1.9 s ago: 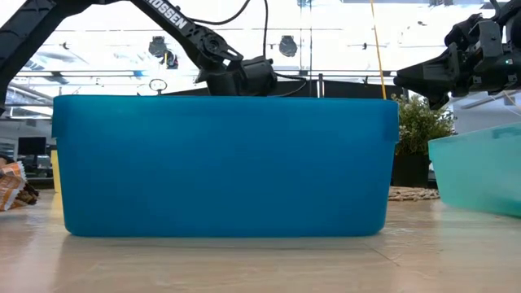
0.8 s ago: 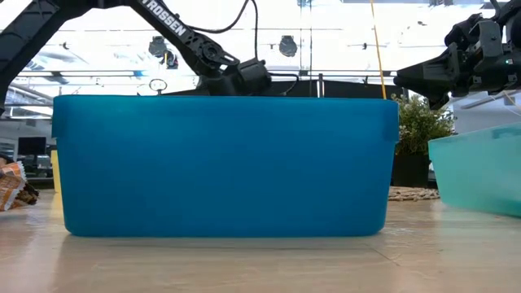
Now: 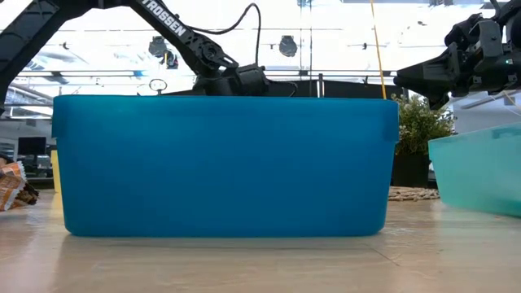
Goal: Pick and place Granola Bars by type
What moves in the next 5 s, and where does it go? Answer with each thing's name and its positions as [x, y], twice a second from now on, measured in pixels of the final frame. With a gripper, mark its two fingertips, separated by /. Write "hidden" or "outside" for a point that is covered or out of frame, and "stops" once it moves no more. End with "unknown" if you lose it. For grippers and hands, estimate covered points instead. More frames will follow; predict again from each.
silver-wrapped granola bar: hidden hidden hidden hidden hidden hidden hidden hidden hidden [258, 65] [188, 64]
robot's left gripper: [248, 172]/[248, 174] [247, 175]/[247, 176] [247, 173]/[248, 174] [247, 173]/[248, 174] [247, 173]/[248, 175] [245, 174]/[245, 175] [246, 174]/[246, 174] [257, 168]/[257, 168] [265, 122]/[265, 122] [235, 71]/[235, 71] [169, 66]/[169, 66]

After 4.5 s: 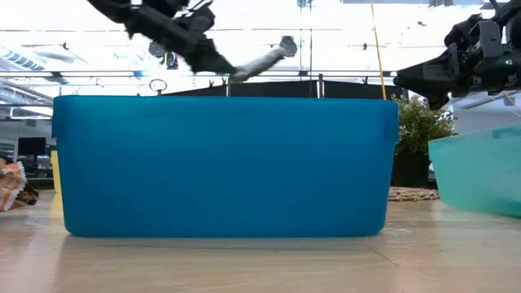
silver-wrapped granola bar: [258, 65] [188, 64] hidden hidden hidden hidden hidden hidden hidden hidden hidden
robot's left gripper: [235, 71]/[235, 71] [169, 66]/[169, 66] [130, 110]/[130, 110] [124, 115]/[124, 115] [141, 117]/[141, 117] [138, 144]/[138, 144] [120, 156]/[120, 156] [111, 153]/[111, 153] [114, 161]/[114, 161] [116, 164]/[116, 164] [113, 160]/[113, 160]

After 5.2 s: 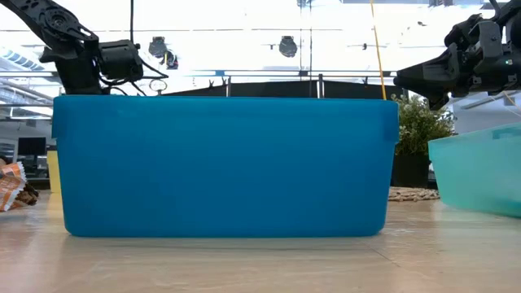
robot's left gripper: [112, 159]/[112, 159] [113, 158]/[114, 158] [120, 152]/[128, 154] [159, 136]/[167, 135] [204, 82]/[206, 75] [209, 64]/[207, 53] [215, 29]/[212, 15] [253, 71]/[257, 63] [257, 135]/[263, 134] [250, 172]/[256, 174] [250, 174]/[255, 176]

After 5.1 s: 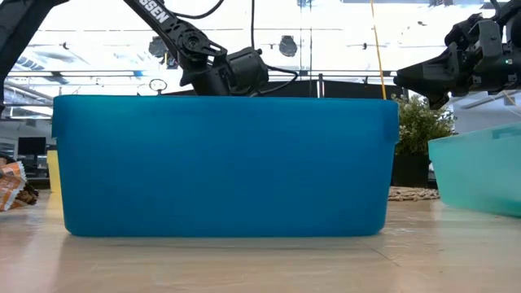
robot's left gripper: [250, 174]/[255, 176] [251, 177]/[256, 177] [243, 174]/[249, 177] [241, 166]/[242, 173] [246, 167]/[244, 175] [247, 168]/[246, 175] [246, 171]/[245, 177] [244, 182]/[244, 188] [244, 172]/[244, 173] [250, 133]/[250, 134] [241, 76]/[241, 76]

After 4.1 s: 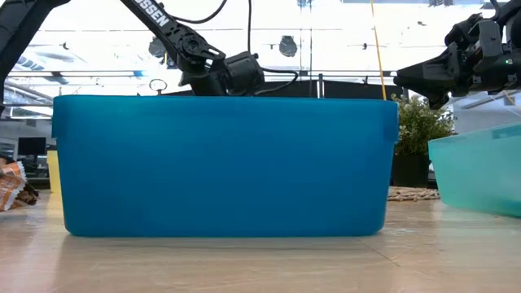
multicolored granola bar: hidden hidden hidden [202, 39] [166, 23] [149, 55] [142, 72] hidden hidden hidden hidden
robot's left gripper: [243, 172]/[243, 172] [252, 116]/[252, 116] [231, 80]/[231, 80] [187, 51]/[187, 51] [157, 34]/[157, 34] [139, 68]/[139, 68] [129, 85]/[129, 85] [95, 130]/[95, 130] [81, 150]/[82, 150] [61, 158]/[62, 158] [60, 158]/[62, 158]

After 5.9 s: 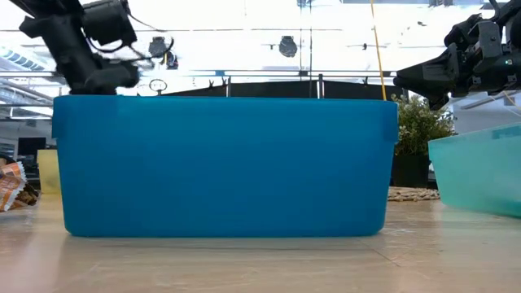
robot's left gripper: [123, 140]/[124, 139] [132, 80]/[130, 76] [129, 34]/[126, 30] [1, 76]/[1, 75] outside outside outside outside outside outside outside

